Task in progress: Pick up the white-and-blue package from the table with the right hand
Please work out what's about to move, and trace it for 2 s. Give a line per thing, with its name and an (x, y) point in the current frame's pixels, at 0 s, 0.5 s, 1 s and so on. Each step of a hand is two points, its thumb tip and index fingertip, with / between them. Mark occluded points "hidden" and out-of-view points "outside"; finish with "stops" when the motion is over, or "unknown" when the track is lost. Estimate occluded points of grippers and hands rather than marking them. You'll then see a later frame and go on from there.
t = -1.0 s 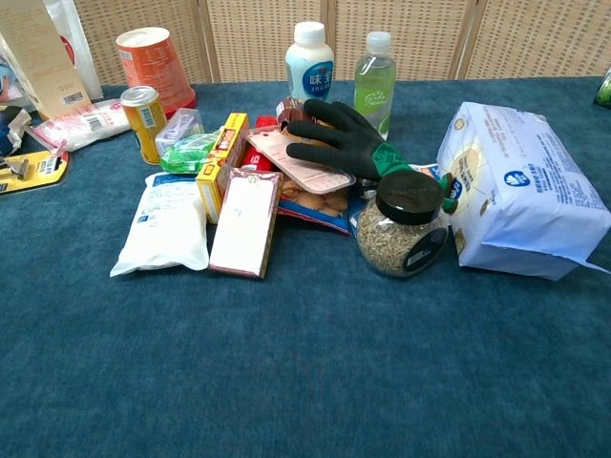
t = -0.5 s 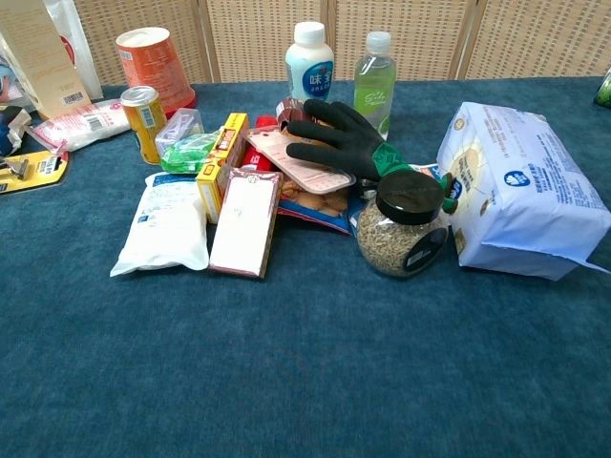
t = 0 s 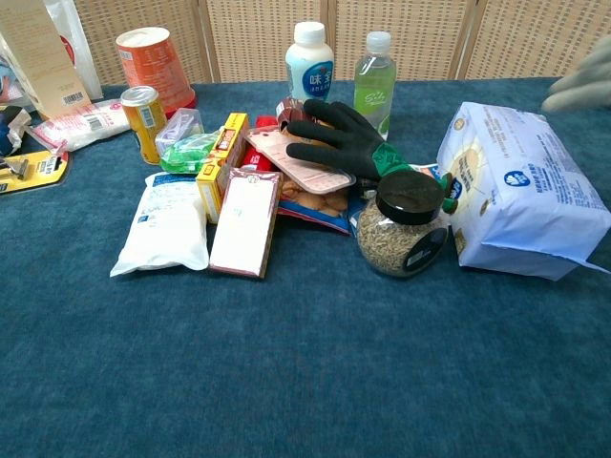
large white-and-blue package: (519, 188) (511, 190) (510, 189) (536, 171) (548, 103)
five-fingered robot hand: (609, 148)/(544, 106) (581, 201)/(467, 162) (567, 230)/(453, 200) (592, 210)/(493, 184) outside

